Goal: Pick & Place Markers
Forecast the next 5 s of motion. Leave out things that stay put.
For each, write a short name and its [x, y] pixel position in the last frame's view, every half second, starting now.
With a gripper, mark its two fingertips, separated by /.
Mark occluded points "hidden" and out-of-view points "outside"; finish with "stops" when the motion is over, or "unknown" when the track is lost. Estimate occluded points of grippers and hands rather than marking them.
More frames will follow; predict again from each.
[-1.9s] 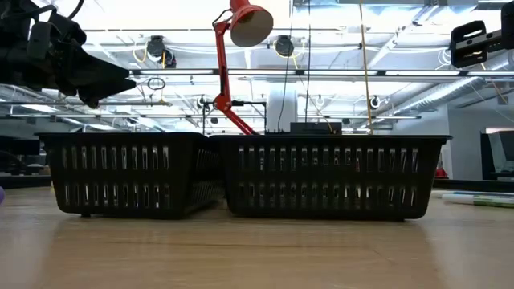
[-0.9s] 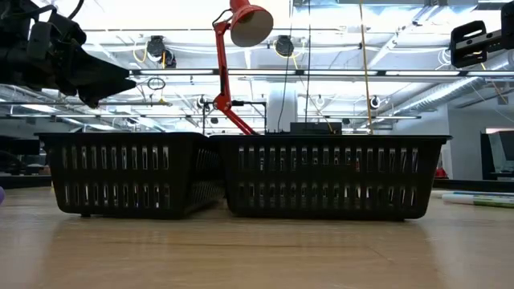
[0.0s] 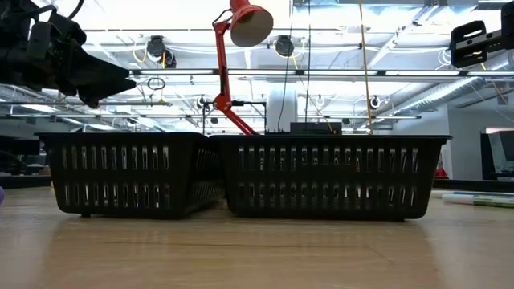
robot's right gripper: outside outside outside outside [437, 36]/[437, 36] [401, 86]/[401, 87] [375, 64]/[386, 64] [386, 136]/[394, 135] [407, 157]/[417, 155] [403, 169]/[413, 166] [399, 171]/[404, 166]

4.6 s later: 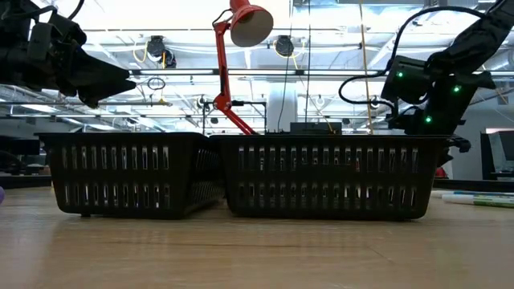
robot's right gripper: [401, 170]/[410, 167] [400, 174]/[405, 170] [403, 179]/[405, 174] [397, 161]/[398, 157] [386, 170]/[384, 164] [386, 164]/[385, 159] [395, 156]/[393, 152] [398, 178]/[393, 172] [416, 189]/[412, 187] [401, 184]/[402, 182] [394, 180]/[394, 179]

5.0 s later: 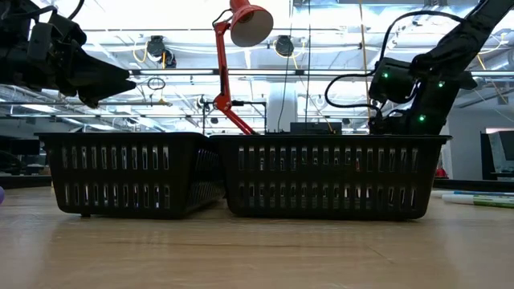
red-capped marker: hidden hidden [331, 125] [313, 136] hidden hidden hidden hidden hidden hidden hidden
robot's right gripper: [394, 180]/[394, 179] [366, 158]/[367, 158] [342, 127]/[342, 127] [315, 126]/[315, 126] [303, 159]/[303, 159] [304, 163]/[304, 162] [303, 148]/[303, 148] [341, 114]/[343, 112] [355, 160]/[356, 157] [362, 182]/[363, 180] [379, 189]/[381, 188]

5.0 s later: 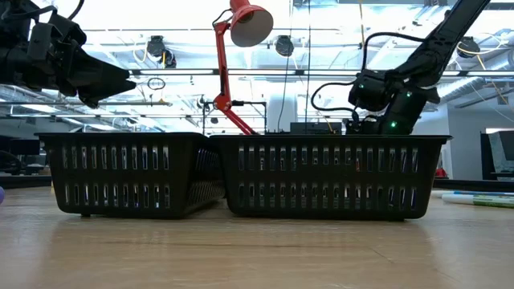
yellow-capped marker: hidden hidden hidden hidden hidden hidden [345, 137] [335, 119] [326, 111] [305, 140] hidden
robot's right gripper: [379, 189]/[381, 188] [390, 195]/[391, 193] [391, 195]/[391, 194] [390, 194]/[390, 193] [367, 162]/[367, 161] [356, 144]/[356, 144] [342, 130]/[342, 131] [328, 110]/[328, 110] [321, 101]/[321, 102] [295, 136]/[295, 136] [290, 158]/[290, 158]

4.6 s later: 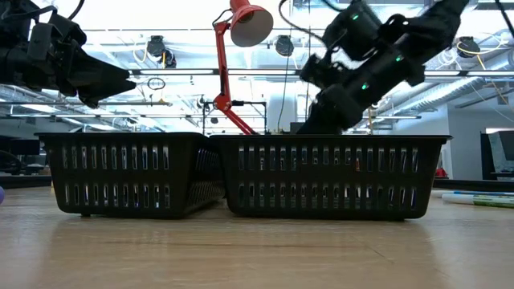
robot's right gripper: [292, 146]/[292, 145] [290, 158]/[290, 158] [291, 159]/[291, 158] [291, 159]/[291, 158] [307, 119]/[310, 116] [366, 146]/[373, 142] [380, 151]/[385, 149] [397, 164]/[403, 161] [397, 181]/[402, 178] [379, 163]/[385, 160] [370, 163]/[377, 160]

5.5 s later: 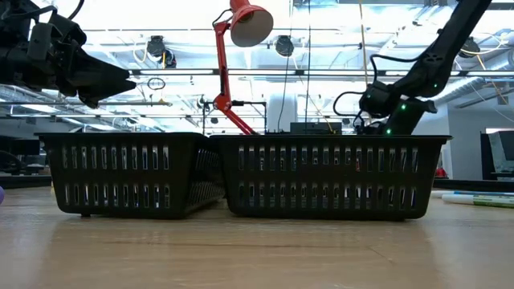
robot's right gripper: [368, 171]/[374, 171] [354, 152]/[361, 151] [350, 169]/[357, 168] [361, 174]/[367, 173] [358, 174]/[364, 172] [354, 173]/[359, 172] [355, 178]/[356, 177] [334, 147]/[335, 147] [300, 120]/[300, 120] [305, 127]/[306, 127] [305, 131]/[305, 131]

